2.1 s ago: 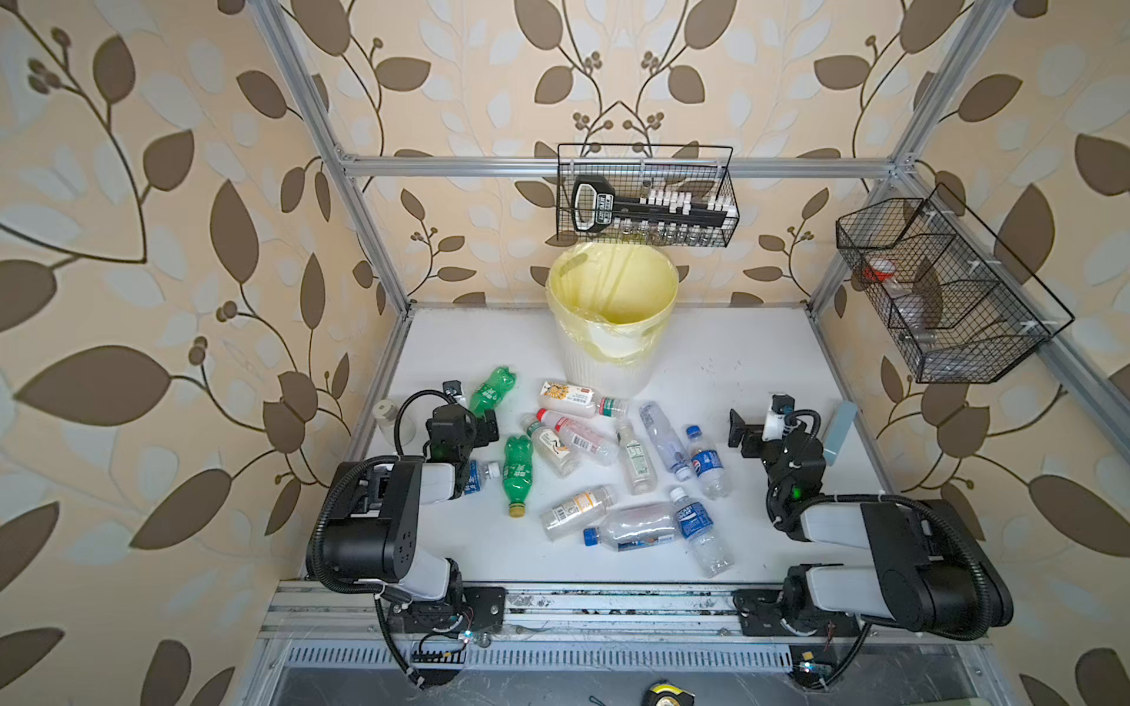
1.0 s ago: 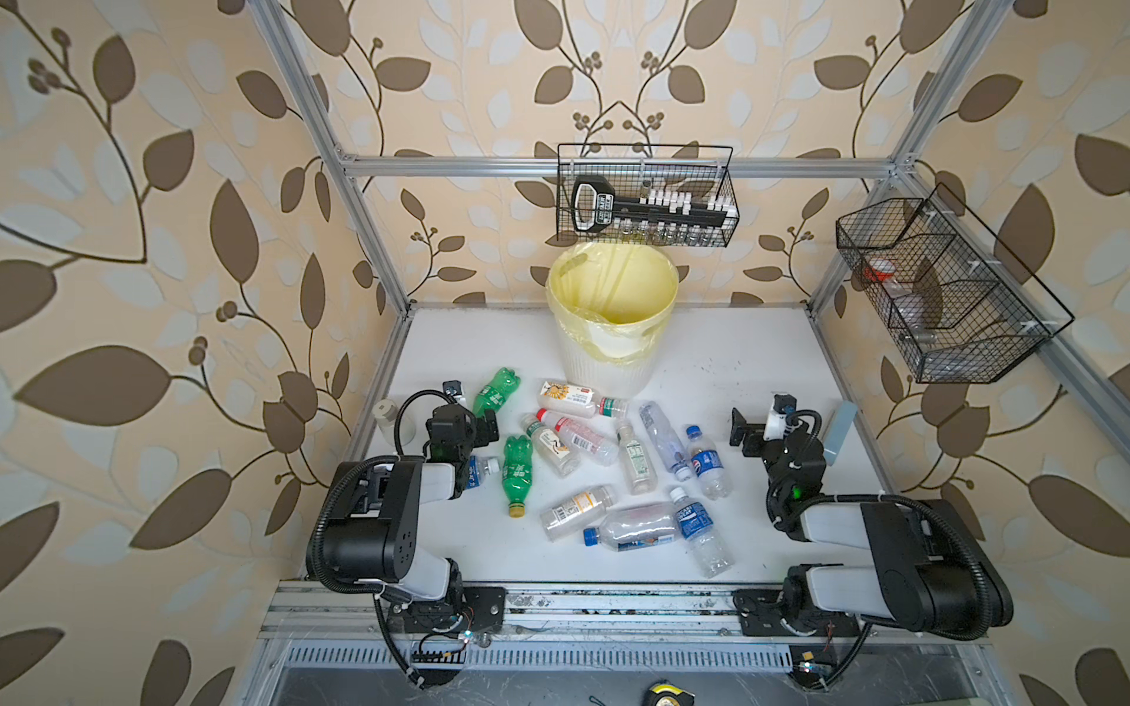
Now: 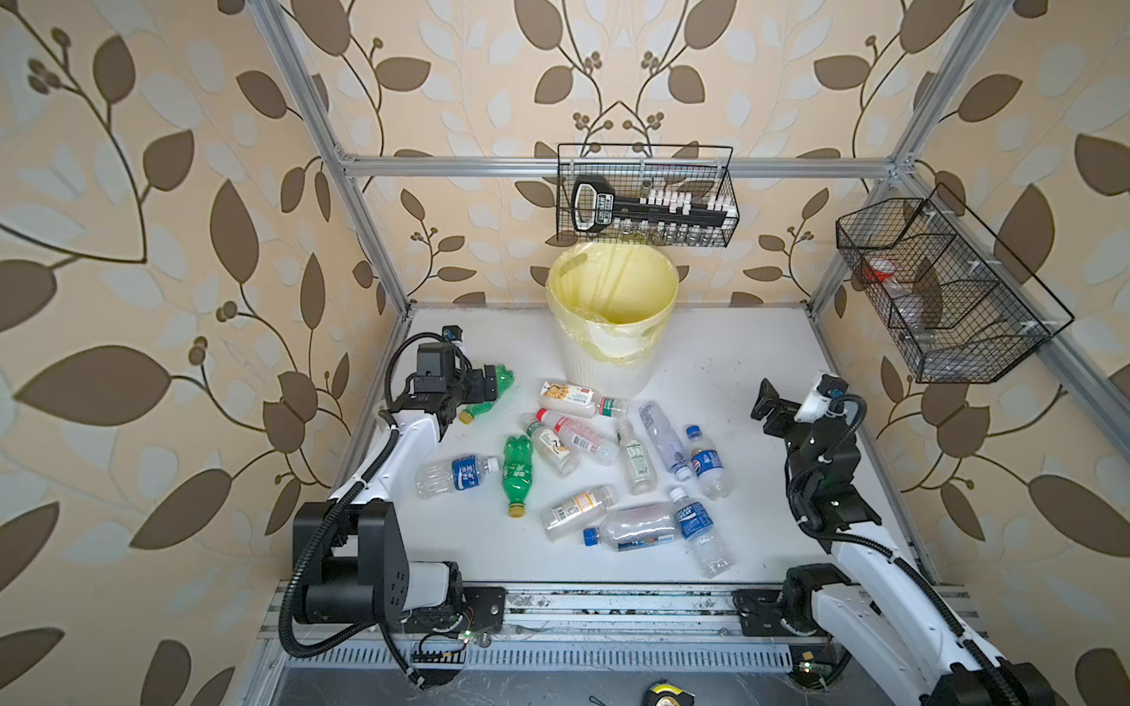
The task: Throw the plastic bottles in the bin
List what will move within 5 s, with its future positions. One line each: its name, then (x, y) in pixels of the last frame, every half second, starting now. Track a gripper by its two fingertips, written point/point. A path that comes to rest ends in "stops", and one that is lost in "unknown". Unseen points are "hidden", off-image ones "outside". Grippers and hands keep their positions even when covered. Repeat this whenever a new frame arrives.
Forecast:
small blue-capped water bottle: (706, 462) (706, 462) (706, 462) (706, 462) (706, 462) (706, 462) (710, 450) (715, 434) (720, 418) (710, 354) (686, 295)
robot's left gripper: (450, 377)/(494, 375) (453, 380)/(498, 386) (454, 423)/(498, 434) (456, 438)/(499, 450) (454, 440)/(497, 451) (451, 441)/(494, 451) (447, 441)/(491, 450) (445, 440)/(489, 449) (442, 441)/(487, 448) (439, 441)/(484, 447) (432, 441)/(478, 445)
robot's right gripper: (764, 381)/(813, 394) (710, 408)/(757, 411) (686, 440)/(731, 437) (697, 454)/(738, 455) (700, 463)/(732, 464) (697, 464)/(728, 466) (701, 466)/(721, 467) (713, 459)/(732, 461) (714, 428)/(731, 431) (704, 367)/(720, 369) (682, 303)/(697, 306)

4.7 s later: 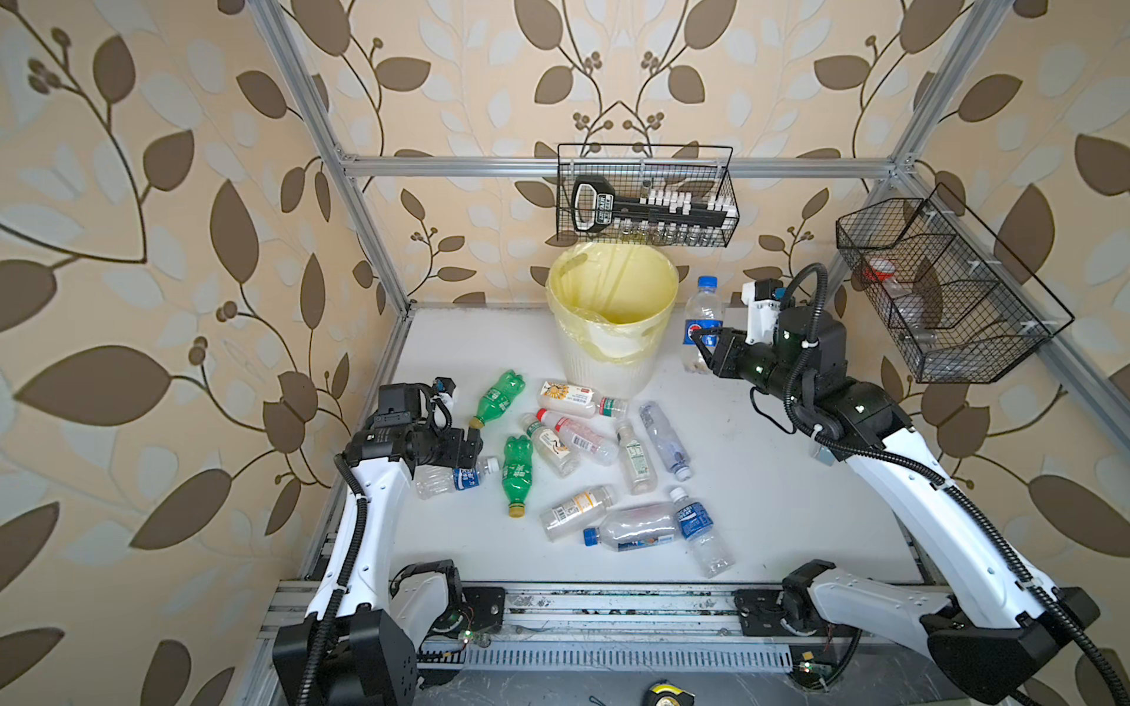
small blue-capped water bottle: (703, 325) (675, 275) (623, 287) hidden hidden hidden hidden hidden hidden hidden hidden
robot's left gripper: (435, 440)/(480, 446) (431, 441)/(477, 445) (430, 441)/(476, 445) (429, 441)/(475, 445) (428, 441)/(474, 445) (436, 443)/(480, 448) (443, 448)/(483, 468) (447, 454)/(483, 480) (447, 460)/(479, 488) stops
robot's right gripper: (695, 333)/(710, 336) (669, 285)/(683, 288) (614, 234)/(644, 243) (619, 267)/(658, 276) (641, 344)/(678, 349) (650, 391)/(688, 393) (658, 423)/(695, 424) (669, 435)/(708, 435) stops

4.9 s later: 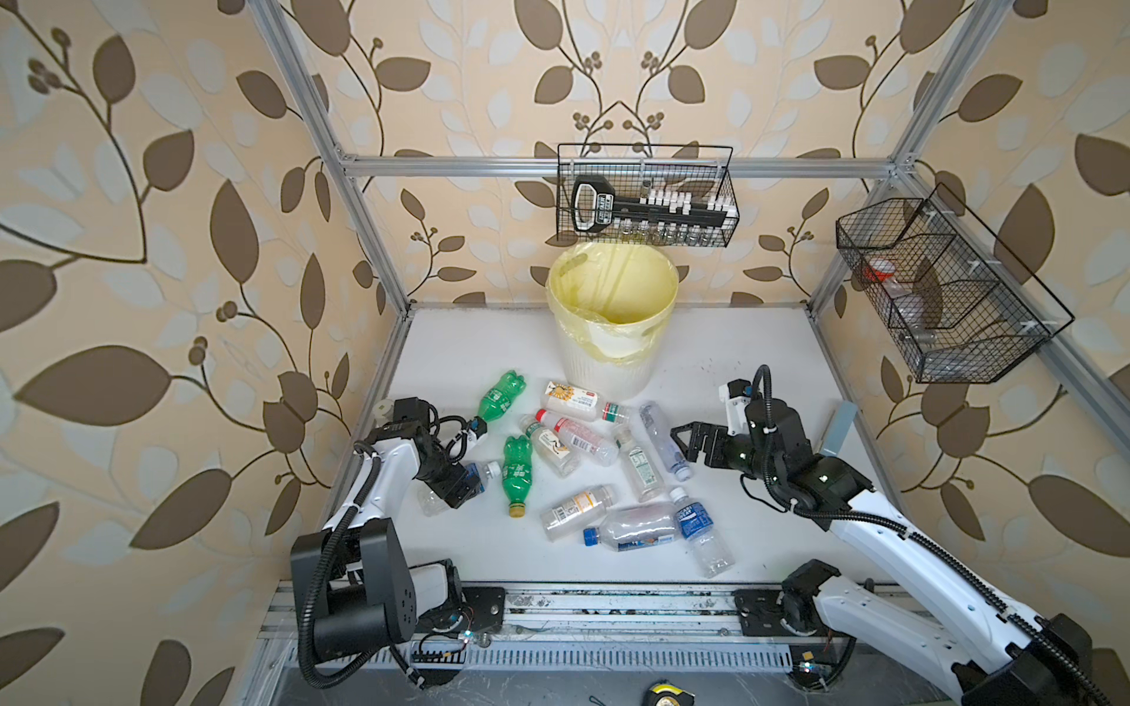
white-capped bottle with blue label: (459, 487) (458, 485) (456, 483) (453, 476) (444, 449) (443, 429) (447, 391) (454, 339) (480, 292) (550, 283) (600, 279)
robot's left gripper: (446, 464)/(475, 493) (447, 467)/(475, 494) (451, 475)/(469, 492) (446, 468)/(466, 484) (439, 443)/(462, 453) (439, 425)/(463, 431) (442, 390)/(466, 393) (454, 343)/(475, 341) (484, 294)/(501, 288) (552, 278)/(570, 276) (577, 266)/(613, 265)
robot's right gripper: (672, 432)/(710, 437) (672, 432)/(710, 437) (672, 434)/(709, 439) (673, 444)/(711, 449) (675, 446)/(712, 451) (675, 445)/(713, 451) (676, 447)/(714, 453) (676, 446)/(714, 453) (677, 446)/(714, 452) (680, 445)/(718, 453) (687, 449)/(727, 459)

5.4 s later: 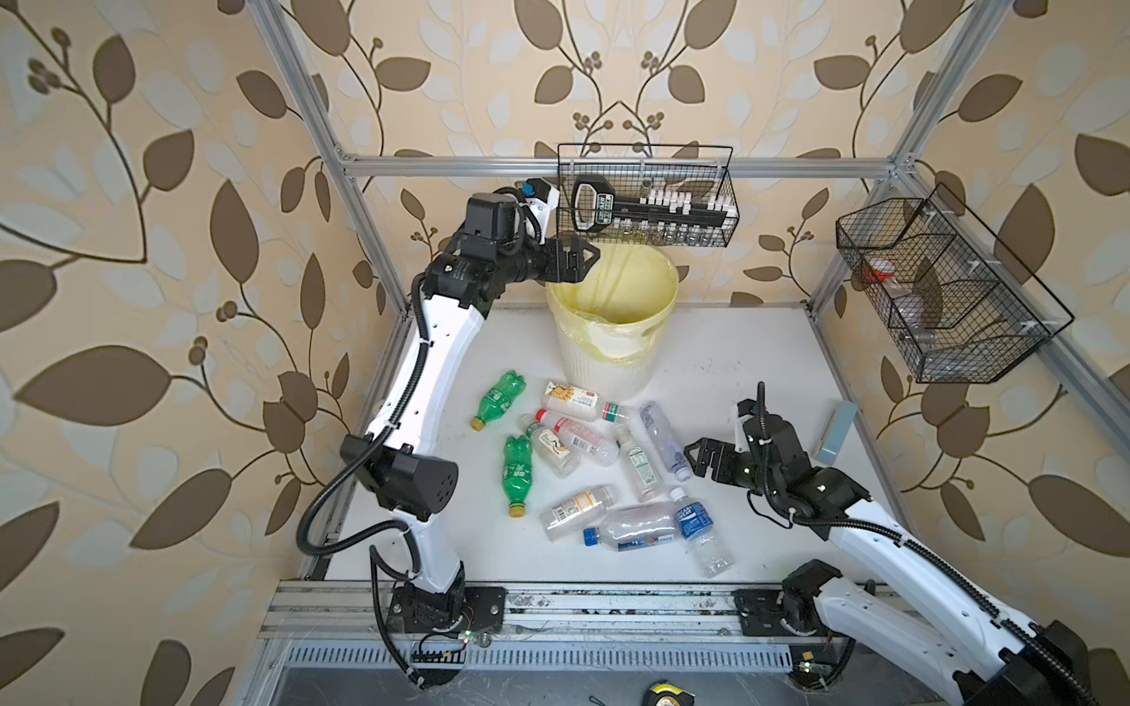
clear unlabelled bottle: (664, 439) (664, 439) (664, 439) (664, 439) (664, 439) (664, 439) (666, 438) (670, 436) (672, 435) (674, 430) (679, 420)
robot's left gripper: (557, 250)/(599, 253) (534, 314)/(576, 324) (486, 354)/(531, 366) (474, 399)/(516, 411) (460, 415)/(501, 423) (449, 426)/(487, 425) stops
robot's right gripper: (686, 450)/(726, 460) (686, 435)/(725, 443) (684, 443)/(725, 450) (678, 450)/(719, 454) (672, 453)/(713, 454) (665, 453)/(703, 453) (665, 452)/(695, 451) (664, 452)/(689, 451) (669, 451)/(688, 449) (670, 443)/(687, 442) (678, 435)/(693, 435)

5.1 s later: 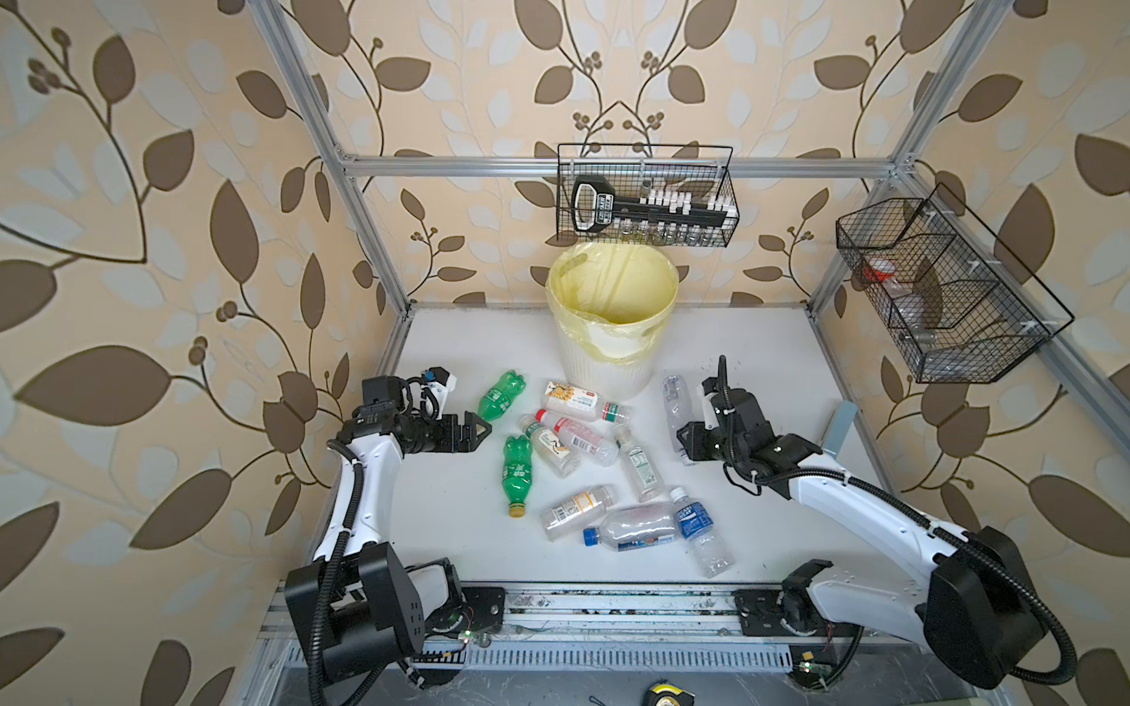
clear unlabelled bottle: (680, 418) (687, 409) (694, 358) (698, 324) (648, 293) (599, 297) (600, 319) stops
robot's left gripper: (452, 429)/(489, 429) (451, 429)/(488, 429) (449, 430)/(486, 429) (448, 432)/(484, 429) (447, 432)/(483, 429) (446, 429)/(482, 427) (445, 430)/(482, 428) (444, 431)/(480, 428) (439, 446)/(477, 445) (434, 440)/(473, 443) (463, 449)/(496, 456)
robot's right gripper: (679, 434)/(694, 433) (685, 425)/(699, 425) (690, 378)/(704, 379) (695, 347)/(710, 347) (673, 278)/(688, 280) (629, 270)/(672, 271) (669, 336)/(709, 335) (683, 393)/(723, 394) (695, 433)/(735, 435) (700, 446)/(739, 453) (696, 458)/(736, 470)

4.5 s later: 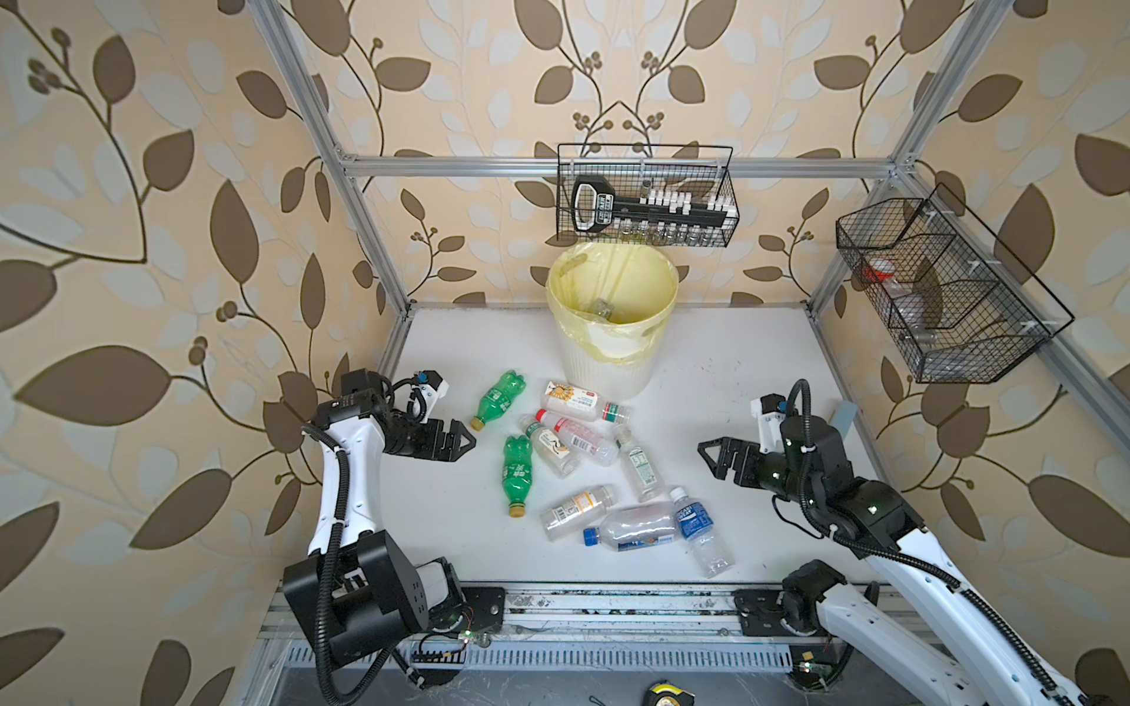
green bottle with yellow cap: (517, 473) (517, 473) (517, 473) (517, 473) (517, 473) (514, 474) (502, 480) (498, 474) (500, 457) (500, 435) (506, 406)
robot's left gripper: (435, 440)/(473, 443) (466, 450)/(498, 458) (478, 451)/(510, 462) (485, 458)/(519, 465) (491, 457)/(526, 465) (492, 451)/(527, 460) (494, 460)/(519, 466) (498, 456)/(520, 462) (500, 437)/(522, 443) (500, 409)/(522, 415) (505, 383)/(527, 388)
robot's right gripper: (699, 448)/(739, 455) (696, 458)/(737, 471) (709, 459)/(750, 477) (715, 459)/(757, 478) (716, 448)/(759, 465) (716, 437)/(758, 455) (718, 433)/(759, 452) (718, 433)/(760, 451) (720, 437)/(761, 455) stops

